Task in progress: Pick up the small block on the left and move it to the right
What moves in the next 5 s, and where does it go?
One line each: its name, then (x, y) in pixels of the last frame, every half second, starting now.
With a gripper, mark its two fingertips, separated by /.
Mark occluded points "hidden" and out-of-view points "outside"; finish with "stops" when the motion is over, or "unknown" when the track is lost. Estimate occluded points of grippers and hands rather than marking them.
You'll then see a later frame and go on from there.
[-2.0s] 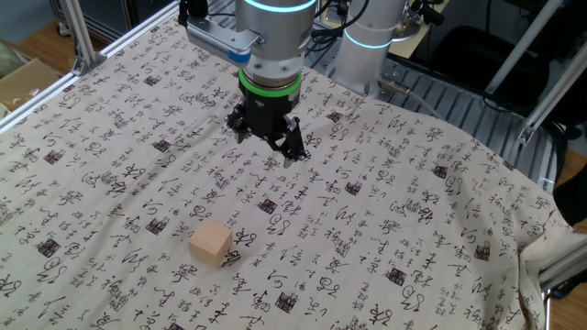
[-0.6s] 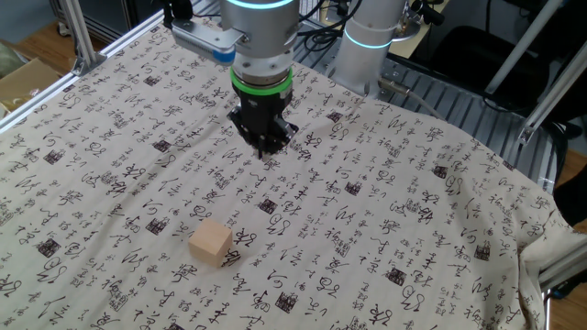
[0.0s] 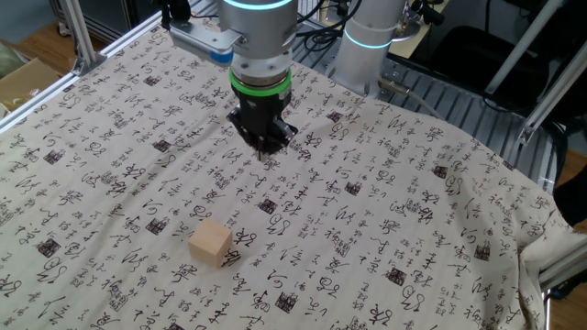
gripper: (264, 159)/(264, 159) (254, 172)/(254, 172) (244, 193)/(244, 193) (225, 211)/(225, 211) (211, 226)/(211, 226) (203, 232)/(203, 232) (207, 235)/(207, 235) (209, 236)/(209, 236) (210, 234)/(210, 234) (215, 239)/(203, 233) (217, 237)/(192, 223)

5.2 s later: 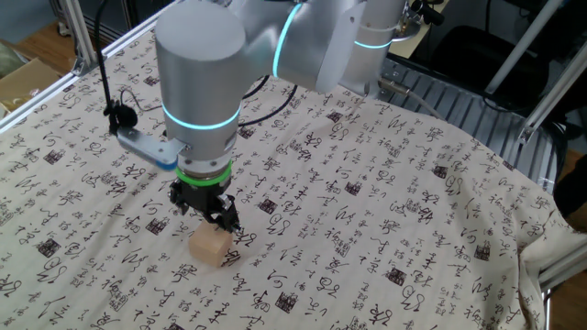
gripper: (218, 231)/(189, 216) (219, 230)/(186, 211) (220, 228)/(187, 209) (220, 228)/(187, 209) (219, 229)/(187, 210) (224, 231)/(184, 207) (225, 237)/(184, 212) (227, 244)/(185, 219) (229, 248)/(186, 226) stops

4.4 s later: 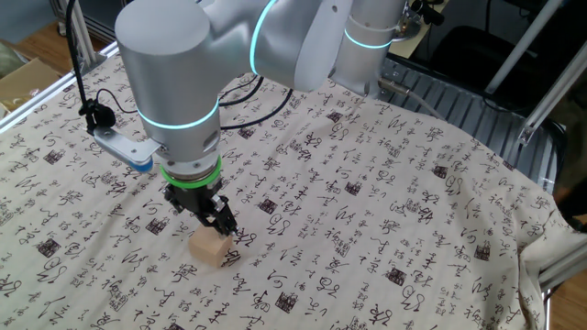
small wooden block: (210, 243) (210, 243) (210, 243) (209, 243) (208, 242) (207, 241) (206, 235) (206, 225) (207, 217) (207, 211) (207, 211)
gripper: (229, 248)/(186, 226) (229, 251)/(187, 228) (230, 252)/(189, 229) (228, 253)/(190, 231) (224, 251)/(195, 235) (222, 250)/(198, 237) (222, 250)/(198, 237) (221, 241)/(197, 228) (222, 232)/(197, 218) (222, 221)/(198, 208) (222, 213)/(199, 200)

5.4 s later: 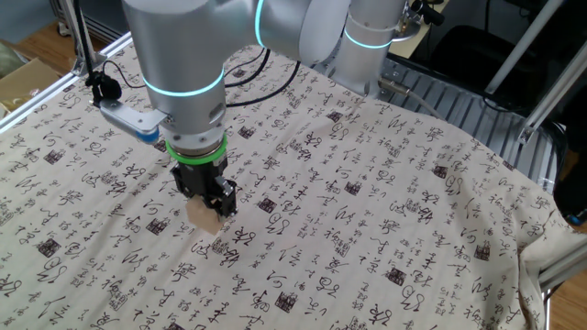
small wooden block: (207, 211) (208, 204) (208, 204) (208, 204) (208, 203) (208, 203) (208, 203) (208, 203) (209, 203) (211, 204) (216, 204)

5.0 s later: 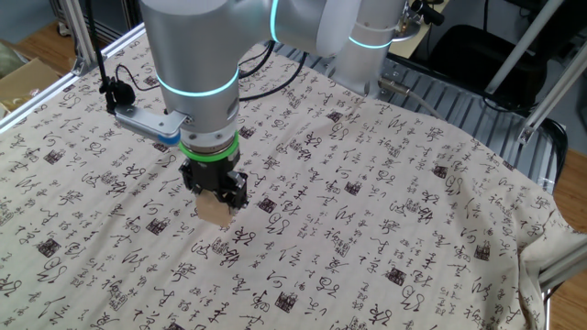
small wooden block: (216, 204) (223, 203) (227, 202) (230, 201) (231, 201) (232, 202) (232, 202) (232, 203) (232, 211) (238, 217) (250, 223)
gripper: (233, 211)/(207, 200) (239, 210)/(213, 199) (242, 210)/(217, 198) (246, 209)/(220, 198) (247, 210)/(221, 198) (247, 210)/(222, 198) (247, 210)/(222, 198) (246, 213)/(221, 200) (248, 222)/(223, 209) (257, 229)/(232, 215) (267, 232)/(242, 217)

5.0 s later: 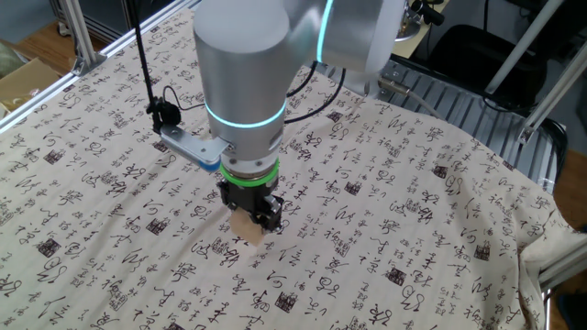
small wooden block: (250, 223) (256, 225) (262, 229) (264, 233) (266, 237) (264, 241) (262, 245) stops
gripper: (266, 231)/(241, 216) (273, 235)/(249, 219) (278, 238)/(254, 222) (281, 243)/(257, 227) (281, 247)/(258, 231) (280, 251)/(257, 235) (278, 254)/(255, 238) (278, 253)/(256, 236) (278, 253)/(256, 235) (281, 255)/(252, 231) (281, 244)/(251, 220)

